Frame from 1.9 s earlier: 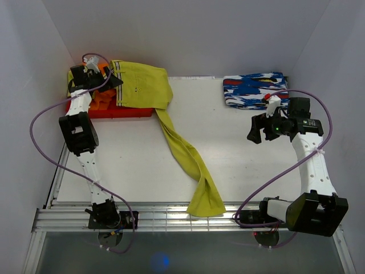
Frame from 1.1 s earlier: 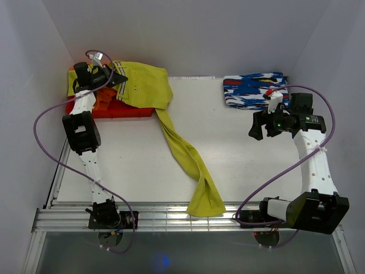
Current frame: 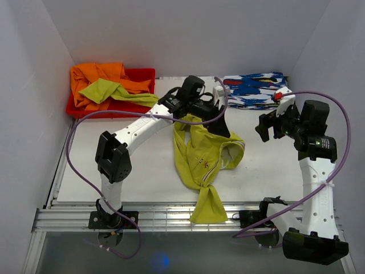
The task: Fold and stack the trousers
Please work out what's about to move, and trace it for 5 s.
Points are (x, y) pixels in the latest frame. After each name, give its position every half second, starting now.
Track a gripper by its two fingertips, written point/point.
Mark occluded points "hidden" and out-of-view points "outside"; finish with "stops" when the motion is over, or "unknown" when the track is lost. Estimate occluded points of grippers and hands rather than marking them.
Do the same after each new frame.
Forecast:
yellow-green trousers: (194, 152) (193, 148) (193, 146) (192, 142) (190, 134) (183, 128) (176, 135) (175, 144) (174, 145) (173, 146) (169, 142)
robot's left gripper: (225, 128)/(230, 135) (151, 94)/(162, 98) (157, 153)/(169, 156) (174, 151)/(185, 152) (172, 148)/(172, 148) (120, 119)/(120, 119) (94, 127)/(94, 127) (104, 135)/(104, 135) (113, 142)/(113, 142) stops
robot's right gripper: (256, 127)/(274, 118) (227, 147)/(237, 136) (214, 170)/(224, 163) (211, 164)/(217, 160) (222, 145)/(222, 145) (258, 121)/(259, 121) (264, 129)/(264, 129) (249, 160)/(261, 151) (236, 169)/(239, 154) (221, 193)/(220, 184) (218, 189)/(217, 185)

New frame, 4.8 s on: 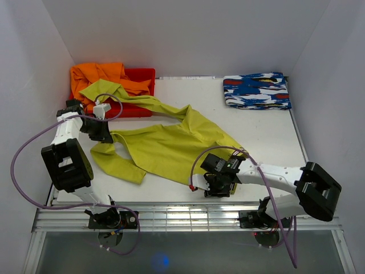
yellow-green trousers: (173, 146) (163, 137) (157, 128) (168, 123) (181, 125) (175, 141) (176, 143) (175, 142) (174, 141) (174, 142) (176, 136)
robot's left gripper: (112, 141)/(113, 141) (110, 140)/(111, 141) (96, 107)/(97, 108) (109, 105)/(110, 106) (90, 78)/(92, 79) (93, 64)/(95, 66) (152, 77)/(153, 78) (169, 71)/(172, 72) (111, 80)/(125, 82) (109, 99)/(121, 100) (113, 104)/(119, 105)
robot's right gripper: (219, 196)/(218, 188) (218, 182)/(218, 182) (222, 142)/(222, 142) (255, 127)/(255, 127) (279, 100)/(279, 100) (309, 108)/(309, 108) (288, 121)/(288, 121) (241, 156)/(251, 141) (210, 172)/(214, 157) (203, 187)/(206, 172) (205, 185)/(208, 174)

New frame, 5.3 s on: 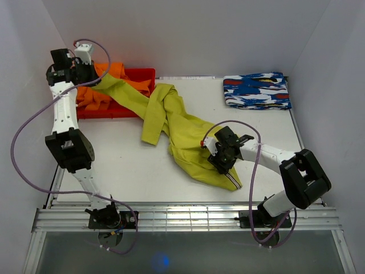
yellow-green trousers: (177, 131) (167, 137) (185, 149) (186, 150) (186, 150) (188, 149) (193, 146) (198, 146) stops
robot's left gripper: (100, 80)/(100, 80) (52, 95)/(52, 95) (62, 138)/(78, 140) (98, 140)/(112, 149) (111, 155)/(123, 164) (120, 144)/(130, 155) (128, 151)/(128, 151) (114, 162)/(114, 162) (101, 151)/(107, 165) (106, 159)/(114, 172) (104, 167)/(113, 178)
robot's right gripper: (221, 172)/(225, 166) (234, 168)/(238, 161) (241, 171)/(250, 159) (249, 162)/(262, 155) (250, 152)/(261, 153) (250, 148)/(250, 148) (256, 141)/(256, 141) (280, 121)/(280, 121) (272, 129)/(278, 131) (269, 157)/(282, 154) (259, 177)/(263, 176)

